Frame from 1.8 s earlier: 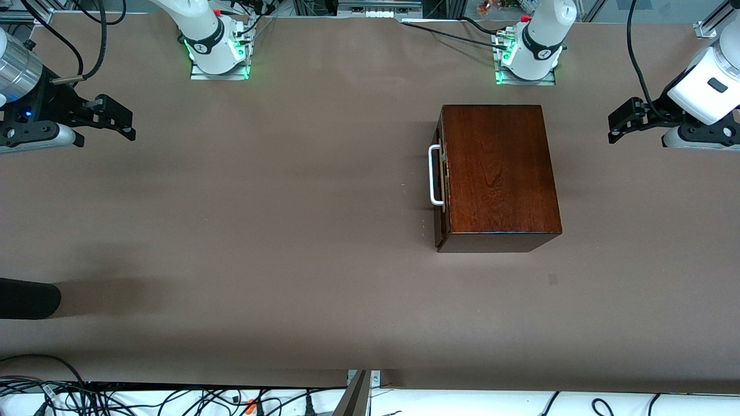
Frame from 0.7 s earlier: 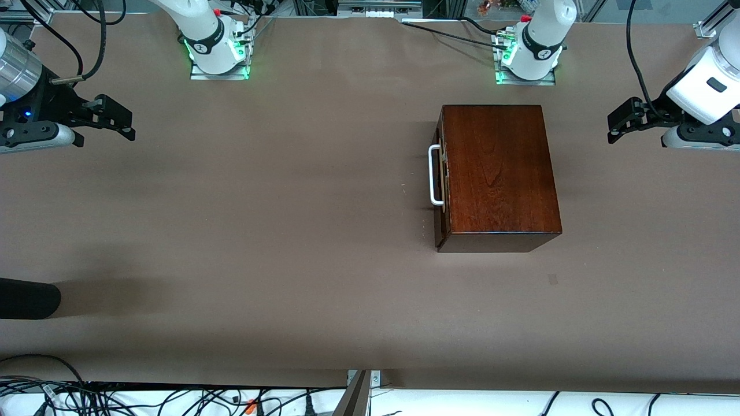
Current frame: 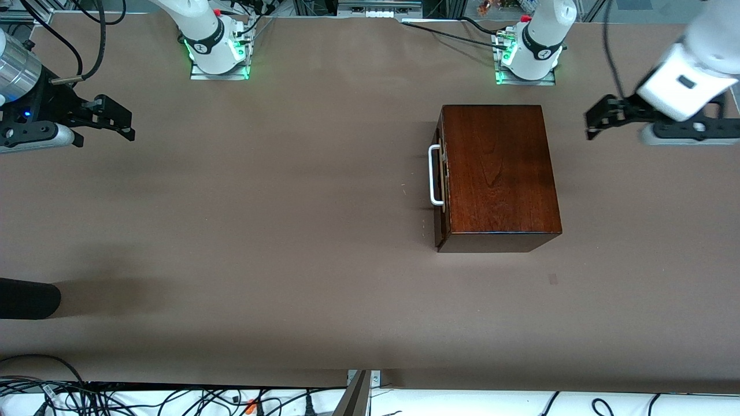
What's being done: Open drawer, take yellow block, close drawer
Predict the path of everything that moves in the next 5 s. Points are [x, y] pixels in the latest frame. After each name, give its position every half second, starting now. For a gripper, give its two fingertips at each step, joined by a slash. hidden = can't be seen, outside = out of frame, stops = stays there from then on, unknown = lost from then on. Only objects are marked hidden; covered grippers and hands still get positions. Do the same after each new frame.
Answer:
robot's left gripper: [589, 135]/[638, 135] [510, 121]/[558, 121] [431, 116]/[475, 116] [385, 124]/[424, 122] [386, 151]/[422, 150] [392, 163]/[425, 162] [398, 168]/[431, 167] [401, 173]/[433, 172] [402, 177]/[434, 176] [399, 177]/[431, 176] [395, 175]/[427, 174]

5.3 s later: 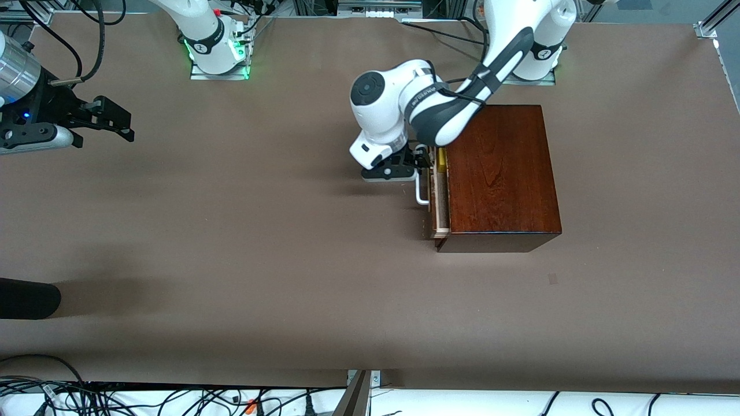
wooden drawer with white handle: [478, 176] [471, 176] [467, 176] [460, 176] [452, 176] [441, 176] stops
yellow block: [447, 159] [442, 159] [438, 159] [430, 159] [423, 159] [411, 159] stops
robot's left gripper: [387, 172]/[418, 171] [380, 170]/[411, 168] [376, 170]/[407, 168] [368, 169]/[399, 168] [360, 169]/[392, 168] [350, 168]/[381, 167] [359, 168]/[394, 168] [445, 142]/[489, 144] [535, 136]/[582, 138] [589, 137]/[635, 140] [597, 136]/[643, 140]
robot's right gripper: [83, 143]/[130, 138] [83, 143]/[130, 138] [83, 143]/[130, 138] [83, 143]/[130, 138] [82, 143]/[129, 138] [81, 143]/[128, 138] [81, 143]/[128, 138] [82, 144]/[129, 139] [96, 152]/[142, 145] [171, 152]/[214, 137] [280, 151]/[310, 120]

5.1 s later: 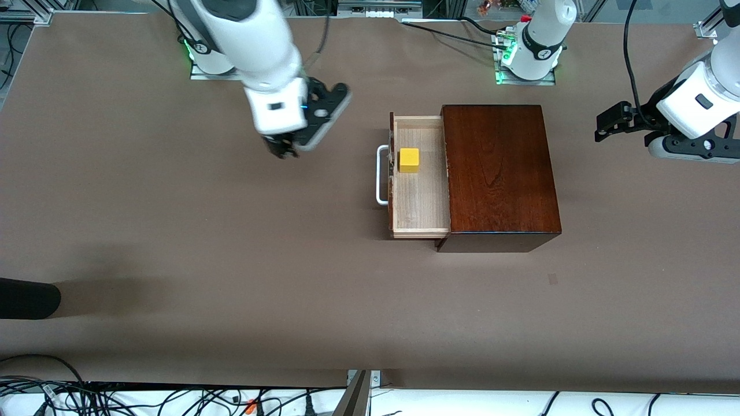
yellow block: [408, 159] [408, 159] [408, 159] [408, 159] [408, 159] [408, 159] [408, 159] [409, 159] [405, 156] [352, 169] [289, 187]
robot's right gripper: [294, 154]/[320, 121] [363, 168]/[372, 133] [394, 170]/[397, 138] [405, 183]/[406, 153] [411, 174]/[410, 144] [409, 173]/[407, 144] [407, 174]/[405, 146] [406, 171]/[405, 154] [401, 165]/[401, 147] [364, 165]/[370, 145] [286, 199]/[300, 178]

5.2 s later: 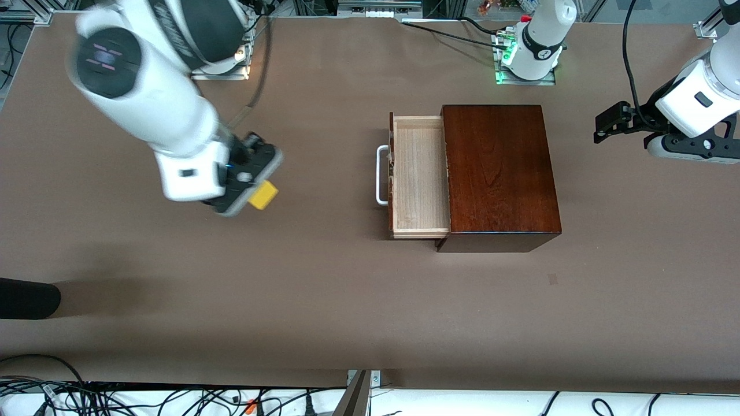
wooden drawer with white handle: [438, 176] [438, 176] [438, 176] [438, 176] [438, 176] [438, 176] [438, 176] [439, 176] [442, 176] [459, 176] [473, 176]
yellow block: [262, 194] [237, 197] [212, 199] [193, 202] [197, 208] [203, 213] stops
robot's left gripper: [597, 138]/[643, 143] [576, 133]/[623, 141] [521, 120]/[565, 138] [436, 122]/[464, 155] [375, 123]/[384, 157] [375, 138]/[372, 170] [378, 145]/[374, 175] [383, 153]/[380, 183] [389, 157]/[388, 187] [406, 159]/[406, 190] [420, 161]/[422, 192]
robot's right gripper: [243, 197]/[261, 177] [192, 181]/[216, 168] [180, 195]/[202, 186] [183, 198]/[203, 195] [187, 203]/[206, 201] [193, 211]/[211, 210] [196, 213]/[214, 212] [185, 214]/[216, 213] [162, 211]/[197, 208] [131, 171]/[170, 166] [100, 144]/[144, 137]

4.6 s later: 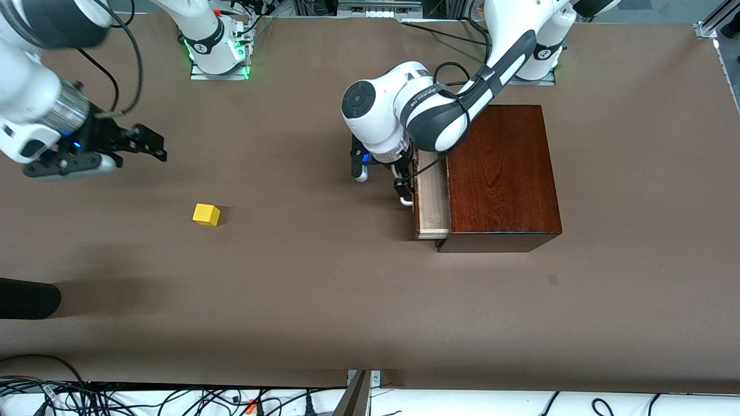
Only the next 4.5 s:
wooden drawer with white handle: [462, 176] [475, 176] [484, 176] [490, 176] stops
robot's left gripper: [409, 160]/[410, 191] [422, 162]/[424, 193] [438, 163]/[443, 195] [435, 165]/[443, 195] [381, 151]/[405, 170] [385, 139]/[426, 137] [477, 132]/[524, 122] [588, 138]/[639, 140] [607, 147]/[655, 152] [608, 140]/[657, 146]
robot's right gripper: [124, 165]/[164, 159] [99, 144]/[144, 137] [91, 148]/[137, 141] [91, 147]/[137, 141] [87, 153]/[133, 147] [84, 154]/[131, 149] stops

